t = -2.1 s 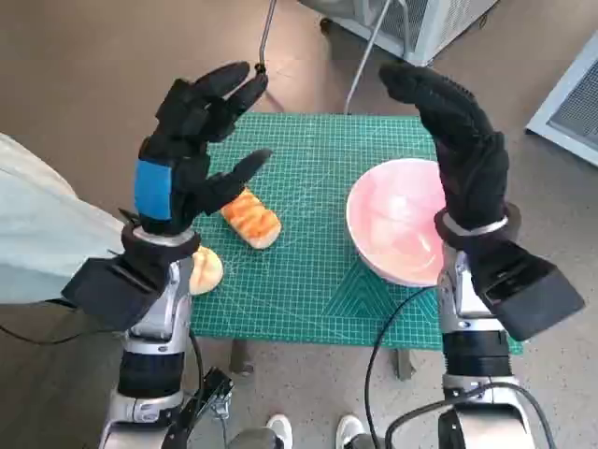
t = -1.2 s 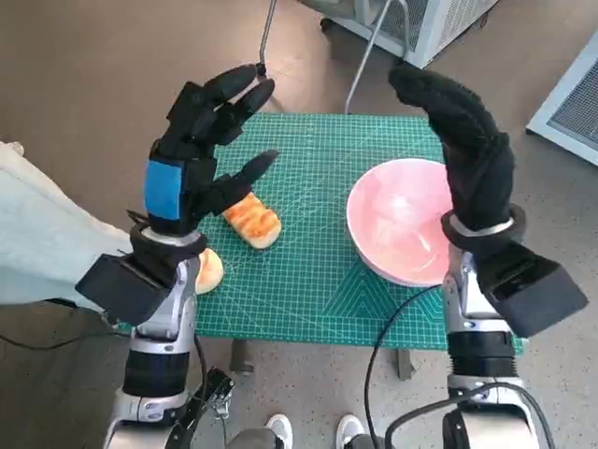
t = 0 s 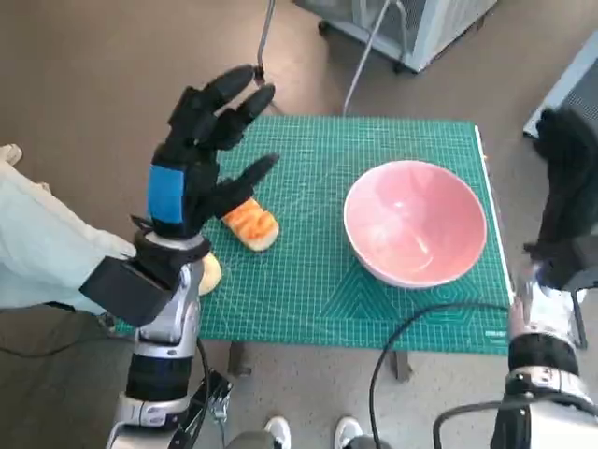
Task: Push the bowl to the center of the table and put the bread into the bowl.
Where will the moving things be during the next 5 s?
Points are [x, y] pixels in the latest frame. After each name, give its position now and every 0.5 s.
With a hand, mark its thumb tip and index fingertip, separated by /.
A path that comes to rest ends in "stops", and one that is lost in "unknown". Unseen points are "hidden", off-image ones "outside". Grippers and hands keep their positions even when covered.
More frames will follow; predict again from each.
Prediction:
pink bowl: [417, 222] [417, 222] [415, 221] [386, 217] [364, 216] [349, 213] stops
hand on the left: [277, 156]/[273, 87] [275, 157]/[271, 90] [271, 158]/[267, 90] [265, 168]/[262, 100] [254, 181]/[250, 114] [239, 189]/[232, 127] [218, 200]/[220, 133] [210, 210]/[228, 142] [222, 221]/[254, 169] [230, 228]/[265, 185] [235, 230]/[271, 192]
hand on the right: [594, 150]/[546, 114] [575, 166]/[521, 151] [542, 179]/[498, 166] [513, 175]/[470, 163] [487, 169]/[447, 159] [473, 149]/[433, 141] [491, 109]/[438, 88] [503, 94]/[414, 60] [510, 124]/[395, 78] [516, 136]/[401, 84] [513, 138]/[399, 87]

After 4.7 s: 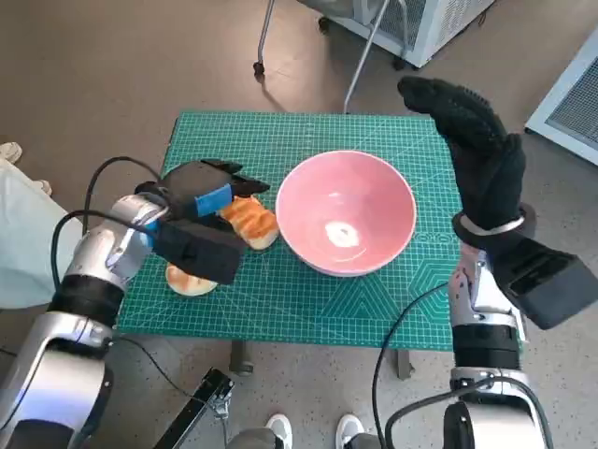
oblong striped bread: [250, 216] [250, 216] [249, 216] [241, 213] [218, 136] [262, 130] [334, 172] [344, 214] [342, 218] [340, 224] [338, 229]
hand on the left: [234, 229]/[268, 187] [236, 230]/[272, 195] [236, 230]/[274, 200] [227, 227]/[263, 196] [200, 158]/[239, 114] [240, 149]/[286, 104] [312, 184]/[363, 146] [322, 223]/[374, 186] [309, 224]/[372, 161] [257, 248]/[313, 179] [205, 271]/[255, 197]
hand on the right: [515, 137]/[401, 84] [512, 140]/[398, 88] [510, 143]/[396, 92] [512, 147]/[399, 94] [513, 145]/[398, 93] [514, 145]/[399, 93] [516, 146]/[400, 95] [516, 148]/[401, 96] [519, 150]/[404, 96] stops

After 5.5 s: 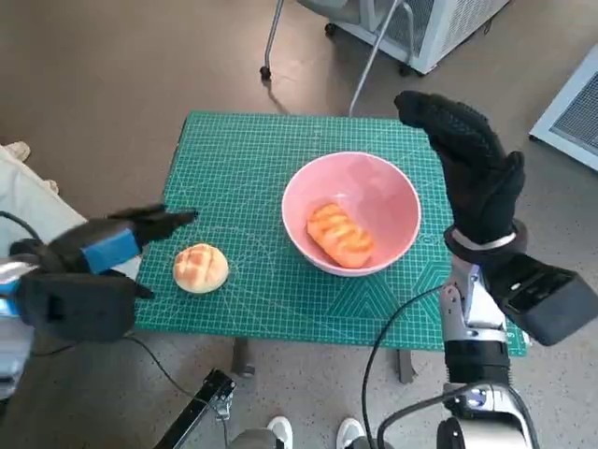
round bread bun: [195, 269] [195, 266] [193, 251] [179, 192] [217, 144] [314, 159] [343, 195] [347, 208] [358, 212] stops
hand on the left: [152, 295]/[196, 215] [169, 289]/[214, 234] [181, 274]/[226, 237] [171, 219]/[212, 174] [208, 174]/[251, 122] [301, 184]/[351, 141] [322, 208]/[380, 164] [310, 197]/[353, 131] [302, 168]/[313, 73] [286, 163]/[278, 64] [279, 164]/[264, 65]
hand on the right: [518, 154]/[398, 99] [521, 155]/[399, 99] [524, 155]/[399, 98] [526, 152]/[400, 97] [526, 151]/[399, 97] [524, 151]/[397, 98] [527, 152]/[398, 99] [536, 151]/[406, 94] [549, 146]/[418, 83] [540, 141]/[415, 72] [525, 130]/[401, 60]

